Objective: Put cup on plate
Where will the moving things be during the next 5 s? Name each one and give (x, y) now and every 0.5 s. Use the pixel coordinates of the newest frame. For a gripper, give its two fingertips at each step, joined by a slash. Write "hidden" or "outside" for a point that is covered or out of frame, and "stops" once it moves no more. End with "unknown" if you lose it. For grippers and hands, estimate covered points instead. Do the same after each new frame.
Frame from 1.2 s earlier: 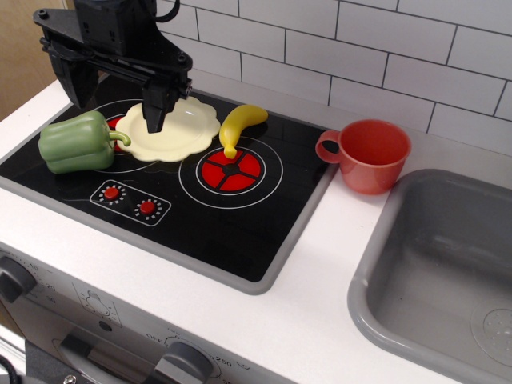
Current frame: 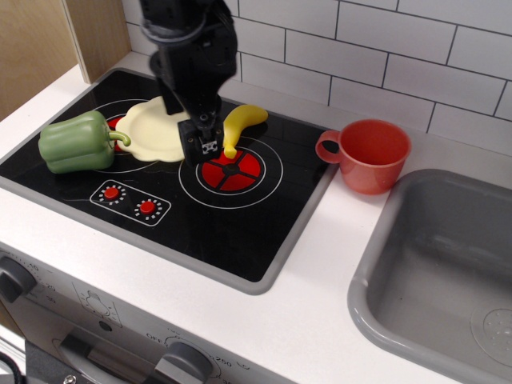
red cup: (370, 156) (370, 156) (370, 156) (370, 156) (370, 157) (368, 161) (346, 161) (275, 119) (211, 90) (191, 92) (173, 95)
black gripper: (173, 113)/(193, 163) (237, 110)/(232, 158) (284, 110)/(272, 154) (312, 123)/(298, 163) (327, 140)/(316, 170) (326, 157)/(319, 174) (302, 163)/(296, 179) (221, 140)/(226, 154) (159, 125)/(176, 136) (162, 133)/(184, 137) (160, 139)/(186, 139)

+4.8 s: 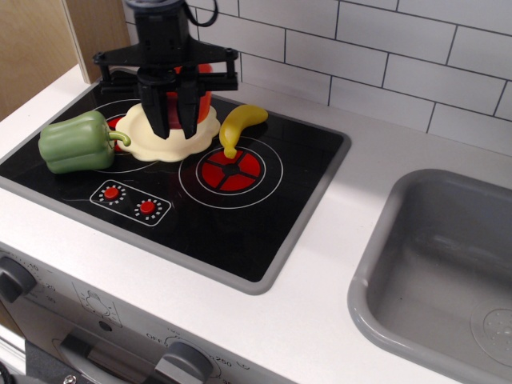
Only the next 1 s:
red cup: (179, 93) (165, 99) (161, 102)
black gripper: (163, 138)/(190, 138) (156, 142)/(182, 141) (154, 143)/(178, 142)

